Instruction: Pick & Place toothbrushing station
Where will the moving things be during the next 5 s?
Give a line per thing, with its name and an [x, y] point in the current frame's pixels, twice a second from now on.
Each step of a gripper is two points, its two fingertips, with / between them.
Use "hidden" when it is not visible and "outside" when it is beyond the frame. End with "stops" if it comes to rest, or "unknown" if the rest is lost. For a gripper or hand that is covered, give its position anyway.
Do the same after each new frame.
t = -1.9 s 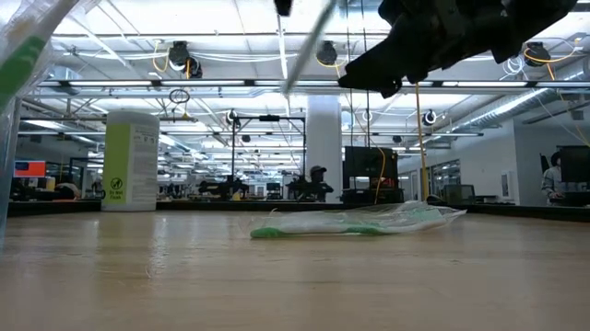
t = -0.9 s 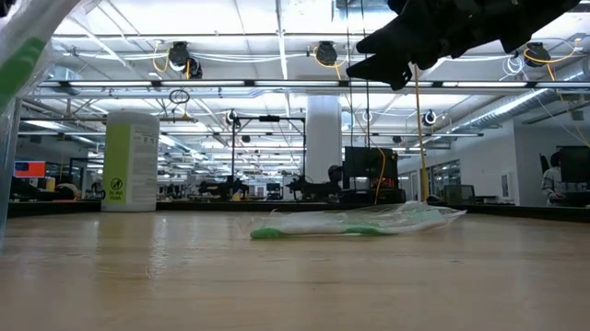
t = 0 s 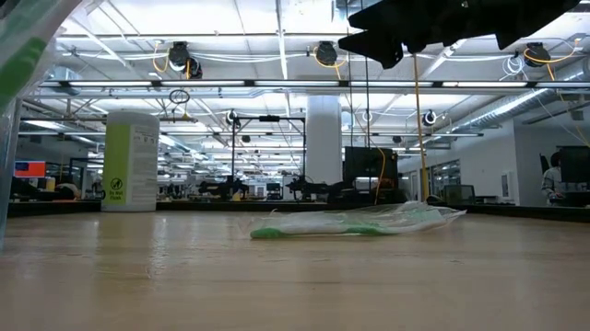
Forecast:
wrapped green and white toothbrush: [14, 60] [14, 65] [17, 69] [29, 81] stops
wrapped green and white toothbrush: [345, 220] [345, 220] [345, 220] [345, 220] [345, 220] [345, 220] [345, 220] [326, 220] [303, 221] [289, 222] [289, 222]
wrapped green and white toothbrush: [352, 223] [352, 223] [352, 223] [352, 223] [352, 223] [352, 223] [352, 223] [344, 224] [334, 224] [328, 224] [328, 224]
robot's left gripper: outside outside outside outside outside [269, 40]/[271, 2] [315, 129]/[319, 108] [315, 178]/[322, 162] [291, 211]/[297, 204] [334, 166]/[345, 162] [365, 203]/[378, 205]
robot's right gripper: [346, 17]/[341, 39] [346, 17]/[342, 40] [348, 24]/[343, 46] [348, 26]/[343, 47] [352, 38]/[346, 58] [398, 114]/[385, 128] [423, 173]/[418, 182] [408, 171]/[399, 195] [376, 99]/[361, 126] [379, 97]/[362, 122] [375, 25]/[363, 52]

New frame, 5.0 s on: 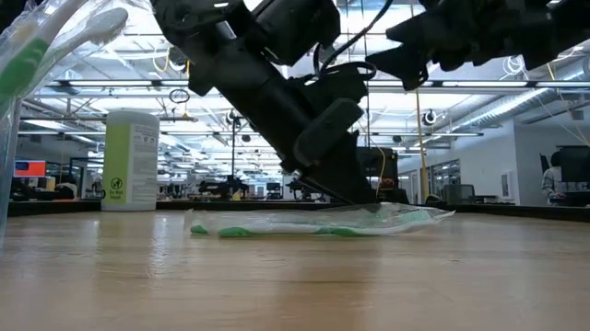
wrapped green and white toothbrush: [289, 222] [289, 222] [289, 222] [295, 205] [272, 37] hidden hidden [23, 23] [18, 33] [14, 36] [14, 37]
robot's left gripper: [365, 203]/[378, 205] [355, 211]/[367, 216] [357, 223]/[371, 230] [369, 219]/[370, 219] [356, 29]/[356, 29] outside outside outside outside outside outside
robot's right gripper: [375, 25]/[363, 52] [378, 38]/[365, 63] [379, 39]/[366, 64] [379, 40]/[366, 65] [380, 44]/[366, 66] [373, 42]/[363, 64] [369, 18]/[360, 43] [369, 13]/[360, 39] [369, 16]/[360, 42] [373, 14]/[362, 41] outside

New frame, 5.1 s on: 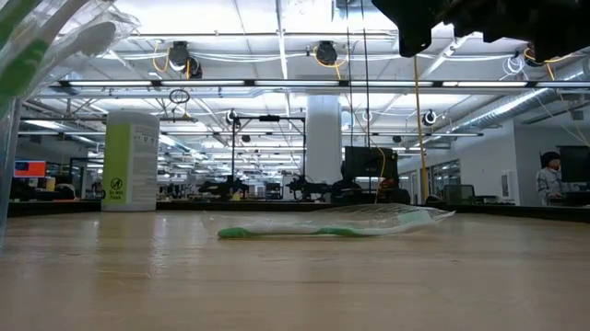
wrapped green and white toothbrush: [14, 37] [14, 37] [18, 39] [18, 44] [26, 51] stops
robot's left gripper: outside outside outside outside outside outside outside [371, 129]/[376, 113] [345, 206]/[350, 209] [394, 198]/[407, 198] [406, 224]/[423, 226]

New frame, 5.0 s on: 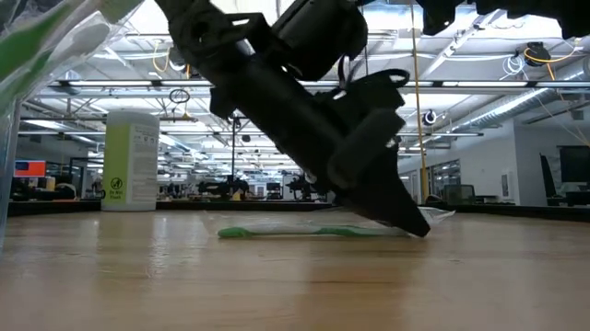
wrapped green and white toothbrush: [328, 224] [324, 176] [306, 61] hidden hidden hidden hidden [18, 51] stops
robot's left gripper: [406, 224]/[423, 226] [419, 220]/[420, 220] outside outside outside outside outside outside outside outside outside
robot's right gripper: outside outside outside outside outside outside outside outside outside outside outside/[293, 8]

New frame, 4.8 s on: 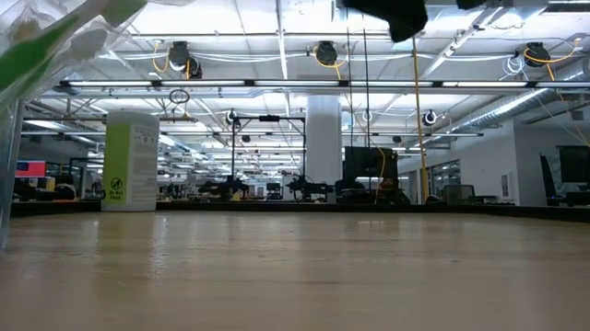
wrapped green and white toothbrush: hidden hidden [14, 267] [122, 189] [280, 78] [327, 43] [298, 49] [281, 62] [277, 77] [287, 60] [292, 33]
robot's left gripper: outside outside outside outside outside [270, 1]/outside [274, 68]/[274, 55] [261, 75]/[261, 73] [244, 101]/[244, 101] [296, 77]/[296, 77] [308, 27]/[308, 27]
robot's right gripper: outside outside/[187, 14] outside/[14, 81] outside/[52, 137] [294, 81]/[294, 82] [343, 59]/[343, 59] [318, 66]/[318, 66] [300, 65]/[300, 65] [315, 60]/[315, 57] [369, 102]/[373, 103] [345, 31]/[348, 43]

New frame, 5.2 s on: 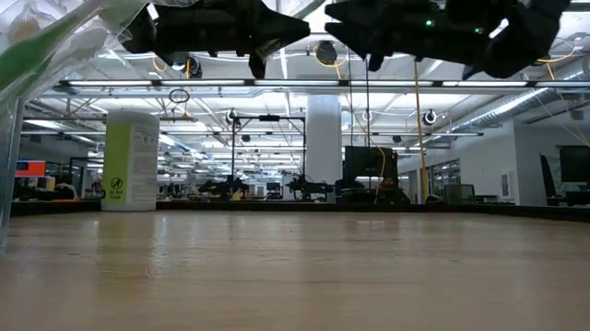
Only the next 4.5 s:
wrapped green and white toothbrush: [291, 24] [304, 35] [317, 47] [332, 64] [346, 85] [343, 89] [342, 92] [323, 57] [197, 32] [7, 32]
robot's left gripper: [309, 27]/[309, 27] [309, 37]/[309, 37] [309, 33]/[309, 31] [309, 55]/[310, 47] [347, 43]/[353, 23] [365, 43]/[373, 25] [373, 45]/[380, 31] [365, 29]/[366, 28] outside outside
robot's right gripper: [338, 5]/[339, 21] outside/[313, 9] [312, 3]/[312, 5] [334, 50]/[334, 51] [336, 74]/[336, 75] [331, 75]/[331, 76] [329, 77]/[329, 78] [332, 79]/[331, 82] [362, 55]/[359, 68] [370, 40]/[367, 54]

